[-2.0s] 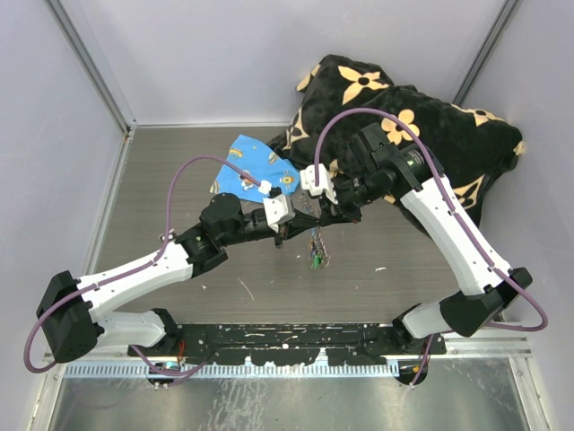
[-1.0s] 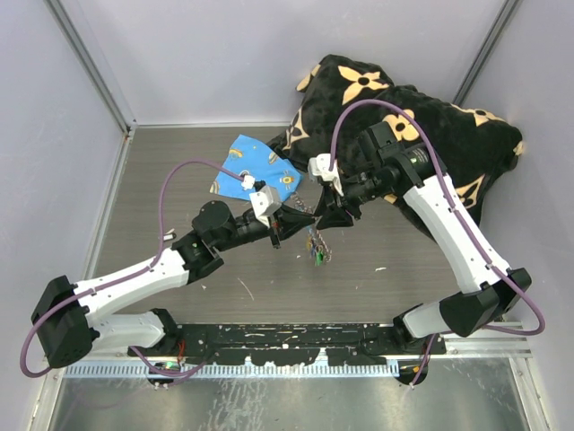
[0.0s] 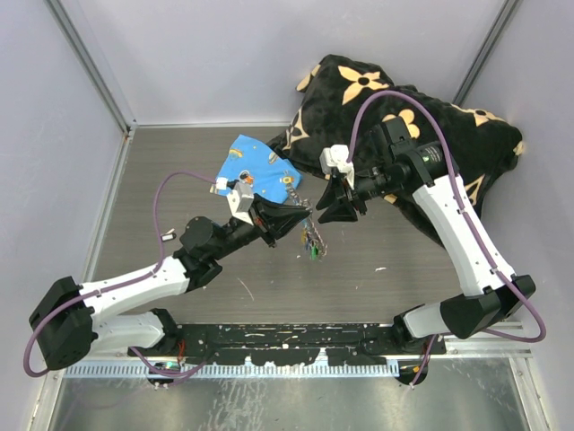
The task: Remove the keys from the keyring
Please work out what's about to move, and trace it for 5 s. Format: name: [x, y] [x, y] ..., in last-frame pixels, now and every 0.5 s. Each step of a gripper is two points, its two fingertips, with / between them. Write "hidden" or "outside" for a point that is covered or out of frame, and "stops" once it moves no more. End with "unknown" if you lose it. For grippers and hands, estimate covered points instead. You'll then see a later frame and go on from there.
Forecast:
robot's right gripper: [319, 219]/[317, 208] [319, 210]/[316, 198] [317, 212]/[314, 200] [314, 213]/[311, 204] [313, 213]/[312, 208] [314, 213]/[312, 208] [315, 212]/[314, 209] [324, 206]/[322, 197] [334, 230]/[334, 205] [318, 215]/[320, 206] [312, 214]/[314, 205]

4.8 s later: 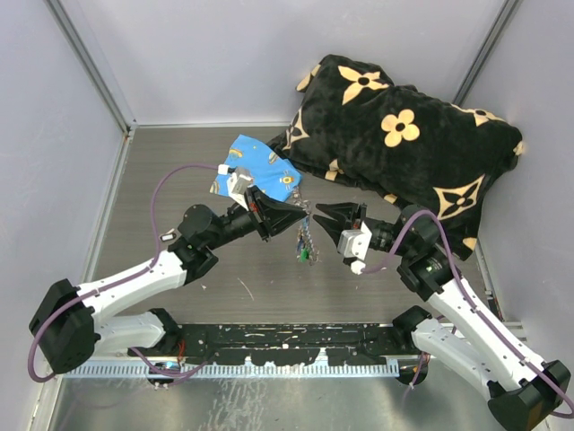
robot's left gripper: [304, 209]/[305, 210] [305, 210]/[305, 210] [305, 210]/[305, 211] [305, 209]/[305, 210] [305, 211]/[305, 212] [305, 212]/[305, 213] [302, 214]/[302, 215] [302, 216]/[302, 217] [303, 220]/[303, 221] stops
robot's right gripper: [314, 214]/[316, 205] [310, 213]/[311, 206] [310, 212]/[310, 211] [309, 214]/[309, 214] [308, 218]/[308, 218] [308, 227]/[308, 222] [318, 219]/[320, 208] [308, 229]/[310, 218] [307, 227]/[308, 220] stops

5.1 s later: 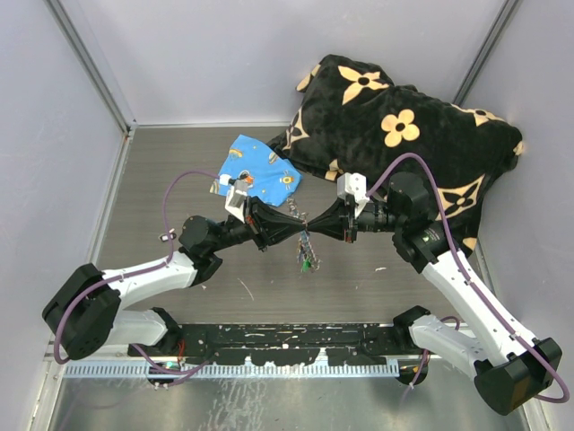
metal keyring with colorful keys: [304, 236] [306, 237] [308, 237] [311, 241] [310, 244] stops
robot's left gripper: [305, 223]/[305, 224] [304, 218]/[304, 223] [292, 218]/[295, 229] [303, 233]/[305, 245] [304, 232]/[307, 243] [308, 233]/[311, 242] [312, 233]/[313, 238] [313, 235]/[313, 238] [312, 235]/[312, 237] [308, 235]/[308, 236] [308, 231]/[308, 232]
robot's right gripper: [307, 226]/[307, 225] [309, 224]/[309, 224] [313, 226]/[313, 226] [315, 230]/[315, 230] [316, 233]/[316, 233] [315, 234]/[315, 234] [314, 236]/[314, 236] [314, 236]/[314, 236] [314, 237]/[314, 236] [315, 241]/[315, 223] [315, 242]/[315, 225]

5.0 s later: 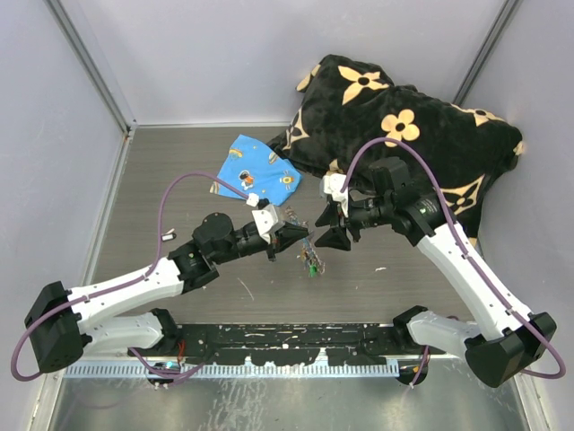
metal keyring with colorful keys: [307, 244] [307, 243] [307, 243] [307, 243] [306, 241] [313, 238] [317, 241] [321, 245] stops
robot's left gripper: [308, 231]/[308, 232] [308, 230]/[309, 232] [307, 230]/[308, 231] [308, 229]/[309, 231] [308, 228]/[308, 230] [292, 221]/[300, 242] [309, 234]/[313, 247] [319, 228]/[322, 238] [320, 230]/[323, 236] stops
robot's right gripper: [315, 243]/[315, 225] [310, 236]/[310, 227] [310, 234]/[310, 229] [310, 232]/[310, 227] [309, 231]/[309, 231] [319, 229]/[319, 229] [326, 232]/[326, 232] [327, 233]/[327, 233] [326, 233]/[326, 233] stops

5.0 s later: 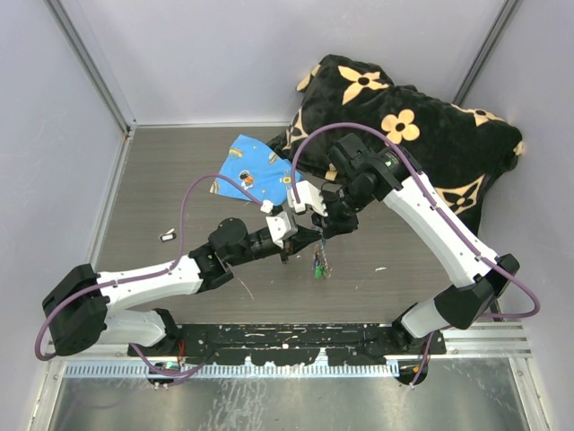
metal keyring with colorful keys: [320, 248] [310, 239] [306, 235] [307, 232] [307, 232] [307, 232] [304, 236] [307, 232] stops
robot's left gripper: [321, 234]/[321, 235] [308, 228]/[309, 229] [303, 221]/[304, 223] [307, 217]/[307, 218] [308, 216]/[309, 217] [308, 215]/[309, 216] [310, 214]/[311, 216] [311, 215]/[311, 216] [311, 216]/[311, 217] [310, 215]/[311, 217] [301, 211]/[305, 221]
robot's right gripper: [325, 237]/[324, 234] [329, 236]/[326, 217] [326, 227]/[322, 207] [318, 228]/[313, 210] [315, 226]/[312, 217] [313, 226]/[313, 225] [310, 228]/[310, 227] [312, 228]/[310, 218] [312, 227]/[311, 221] stops

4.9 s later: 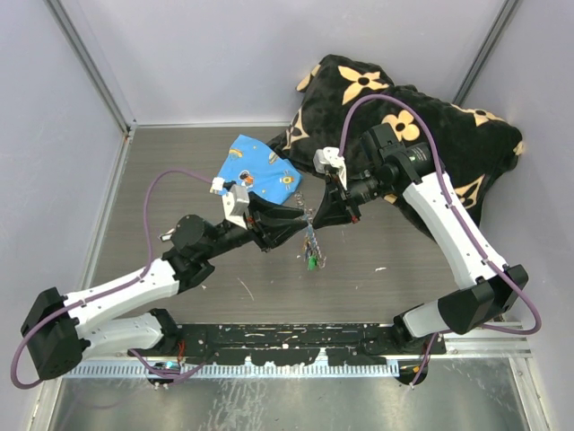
metal keyring with colorful keys: [309, 234] [309, 237] [309, 244] [310, 246] [310, 248] [309, 250] [306, 249] [305, 248] [306, 244] [305, 233] [302, 208]
robot's left gripper: [303, 211]/[307, 221] [296, 219]/[301, 233] [301, 231]/[304, 243] [309, 234]/[311, 241] [308, 233]/[310, 241] [309, 233]/[311, 240] [305, 237]/[307, 244] [304, 233]/[306, 239] [304, 235]/[305, 236] [302, 214]/[302, 215] [302, 189]/[302, 190]
robot's right gripper: [313, 225]/[313, 225] [313, 231]/[313, 231] [312, 237]/[312, 237] [314, 239]/[314, 239] [315, 239]/[315, 239] [314, 240]/[314, 240] [310, 238]/[310, 238] [309, 239]/[309, 239] [310, 240]/[308, 232] [322, 206]/[320, 193] [318, 192]/[315, 182]

